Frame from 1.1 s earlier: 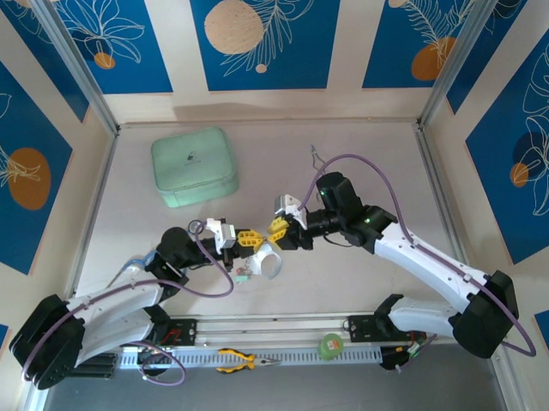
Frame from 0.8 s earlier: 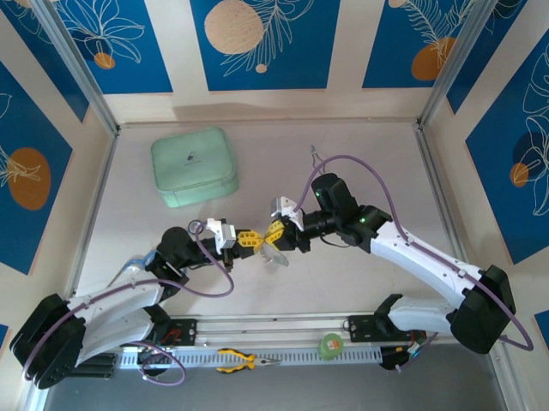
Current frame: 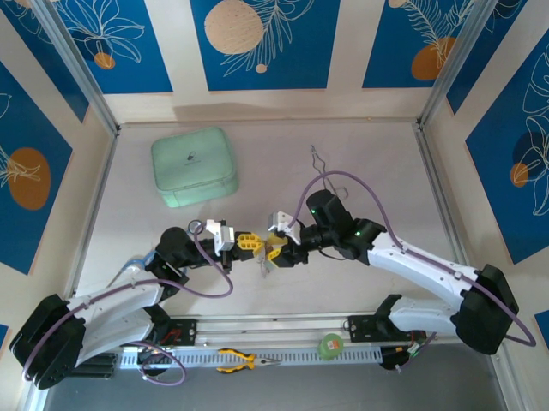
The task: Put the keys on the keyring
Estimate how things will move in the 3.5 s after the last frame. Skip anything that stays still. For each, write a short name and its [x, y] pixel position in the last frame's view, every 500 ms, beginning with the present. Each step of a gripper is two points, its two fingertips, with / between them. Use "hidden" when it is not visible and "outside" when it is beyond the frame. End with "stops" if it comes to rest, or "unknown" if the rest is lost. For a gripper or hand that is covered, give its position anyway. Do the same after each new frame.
metal keyring holder with keys: [266, 259] [269, 267] [265, 260] [263, 253] [250, 242] [253, 241] [280, 256] [280, 256]
robot's left gripper: [263, 242]/[263, 242] [261, 241]/[261, 241] [261, 242]/[261, 242] [244, 220]/[256, 252] [168, 197]/[204, 207] [179, 202]/[213, 209] [149, 200]/[182, 198] [159, 206]/[189, 206]
robot's right gripper: [267, 256]/[268, 243] [269, 252]/[269, 247] [271, 247]/[271, 247] [273, 236]/[273, 236] [238, 213]/[238, 213] [299, 249]/[299, 248] [330, 209]/[340, 201] [346, 206]/[357, 204]

